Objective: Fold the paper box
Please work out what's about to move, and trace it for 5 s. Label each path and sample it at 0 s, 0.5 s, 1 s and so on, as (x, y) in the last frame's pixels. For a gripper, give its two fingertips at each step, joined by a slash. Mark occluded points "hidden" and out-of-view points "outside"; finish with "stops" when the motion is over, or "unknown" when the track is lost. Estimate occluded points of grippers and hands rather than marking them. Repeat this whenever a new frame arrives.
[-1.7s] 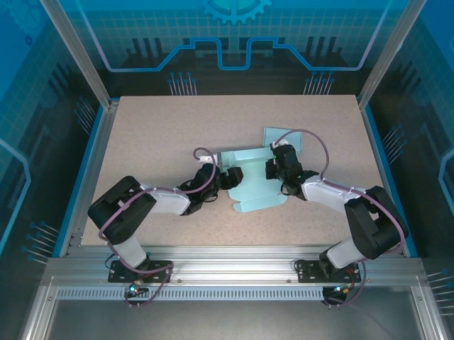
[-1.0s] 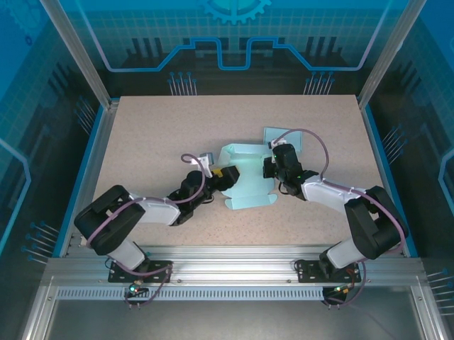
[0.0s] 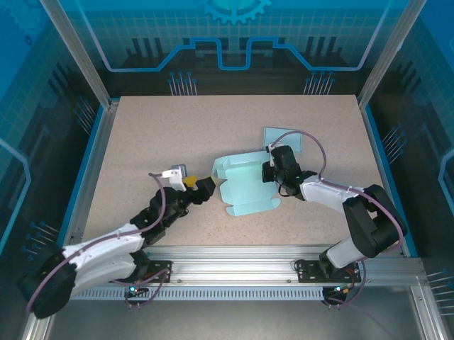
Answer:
light blue paper box: (248, 182) (248, 182) (248, 182) (250, 183) (253, 184) (253, 183) (253, 181) (257, 183) (262, 186) (262, 186) (255, 186)
robot's left gripper: (195, 177)/(212, 176) (172, 160)/(191, 157) (188, 161)/(205, 161) (199, 163)/(216, 164) (206, 173)/(222, 174) (213, 174)/(228, 177) (218, 168)/(232, 172) (221, 171)/(234, 178) (225, 175)/(239, 183) (224, 177)/(238, 187) (223, 178)/(237, 189)

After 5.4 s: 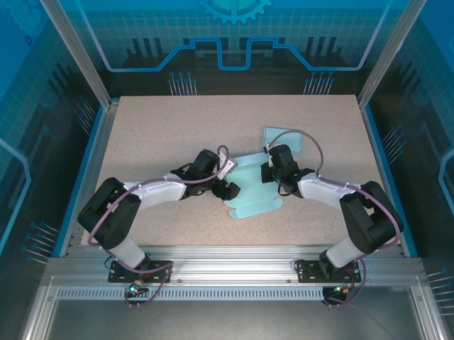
light blue paper box: (251, 184) (250, 184) (250, 184) (250, 184) (248, 182) (248, 183) (246, 194) (245, 204) (242, 198) (242, 196) (242, 195)
robot's left gripper: (221, 176)/(237, 189) (202, 162)/(221, 174) (193, 171)/(211, 180) (209, 171)/(226, 181) (216, 163)/(231, 170) (223, 164)/(228, 166) (223, 166)/(227, 167) (219, 190)/(222, 191) (217, 190)/(220, 190) stops
robot's right gripper: (266, 167)/(267, 166) (266, 167)/(267, 167) (266, 167)/(266, 167) (266, 167)/(266, 167) (266, 167)/(266, 167) (264, 167)/(264, 167) (265, 165)/(265, 164) (263, 187)/(264, 186) (258, 181)/(262, 180) stops

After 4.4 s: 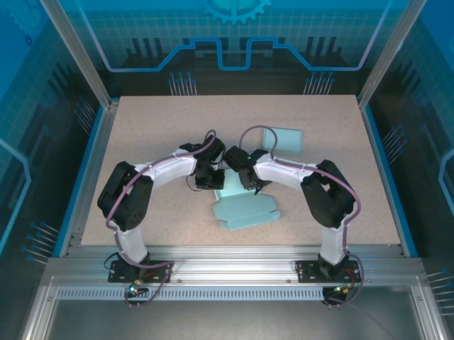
light blue paper box: (242, 196) (242, 195) (242, 194) (243, 192) (240, 190) (233, 188) (224, 187) (218, 185) (228, 180) (236, 176) (237, 176)
robot's left gripper: (217, 188)/(219, 188) (217, 187)/(219, 187) (218, 186)/(220, 186) (211, 183)/(220, 183) (213, 185)/(218, 185) (213, 185)/(214, 185) (202, 182)/(203, 182) (199, 177)/(200, 177) (226, 161)/(227, 162) (237, 155)/(239, 165) (243, 135)/(250, 154)
robot's right gripper: (257, 182)/(263, 180) (258, 180)/(262, 179) (260, 179)/(263, 179) (262, 183)/(265, 182) (259, 190)/(262, 188) (253, 190)/(267, 187) (263, 176)/(284, 174) (264, 177)/(286, 176) (268, 174)/(294, 174) (277, 173)/(303, 176) (278, 171)/(305, 175)

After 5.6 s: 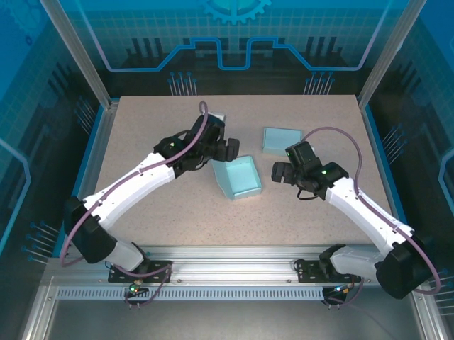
robot's left gripper: (208, 141)/(233, 145) (211, 164)/(223, 162) (215, 162)/(216, 162) (222, 154)/(223, 154) (240, 149)/(240, 150) (238, 158)/(238, 161) (237, 150)/(237, 164) (202, 149)/(216, 163) (203, 158)/(218, 166) (209, 157)/(223, 166) (216, 162)/(224, 168)
robot's right gripper: (279, 172)/(306, 176) (279, 175)/(305, 179) (281, 175)/(307, 180) (279, 176)/(305, 178) (274, 171)/(298, 171) (276, 173)/(298, 174) (274, 175)/(296, 175) (280, 178)/(303, 179) (276, 178)/(293, 178) (268, 174)/(280, 172) (266, 174)/(274, 173)

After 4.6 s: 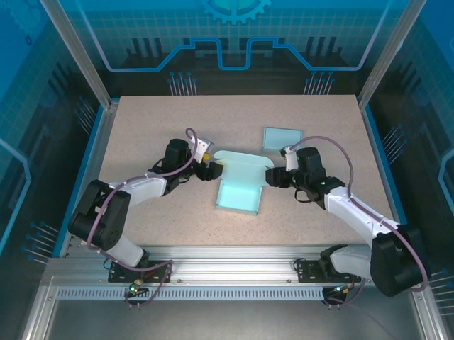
light blue paper box: (241, 181) (240, 175) (240, 169) (239, 164) (238, 161) (238, 160) (238, 162) (237, 165) (235, 171) (231, 177) (230, 178)
robot's left gripper: (209, 157)/(222, 166) (217, 163)/(223, 168) (222, 163)/(222, 164) (220, 149)/(220, 149) (216, 148)/(216, 148) (217, 154)/(218, 154) (219, 155)/(219, 155) (219, 160)/(220, 160) (221, 173)/(223, 173) (213, 183)/(227, 186) (195, 184)/(217, 187)
robot's right gripper: (267, 173)/(278, 172) (265, 174)/(272, 173) (264, 172)/(266, 172) (259, 148)/(261, 147) (251, 145)/(253, 144) (251, 149)/(254, 149) (254, 151)/(254, 151) (255, 156)/(256, 156) (254, 167)/(254, 167) (249, 173)/(249, 173) (246, 177)/(251, 176)

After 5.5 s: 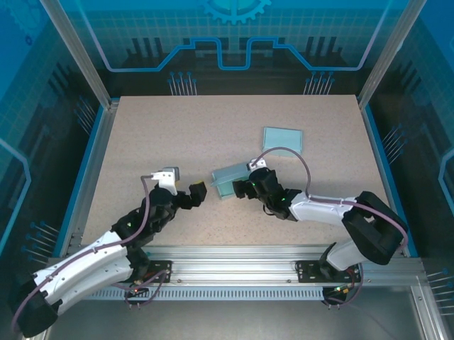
robot's left gripper: (178, 180)/(202, 182) (174, 163)/(200, 161) (186, 146)/(212, 144) (199, 163)/(223, 164) (197, 175)/(220, 176) (197, 179)/(220, 178) (202, 179)/(219, 177) (206, 181)/(218, 178) (209, 177)/(213, 175) (207, 173)/(209, 173) (207, 172)/(208, 171)
robot's right gripper: (238, 181)/(262, 174) (257, 179)/(283, 173) (261, 151)/(287, 150) (246, 166)/(267, 164) (249, 173)/(267, 172) (251, 179)/(265, 178) (249, 178)/(265, 177) (248, 174)/(265, 176) (245, 177)/(259, 182) (240, 173)/(252, 179) (238, 175)/(245, 179)

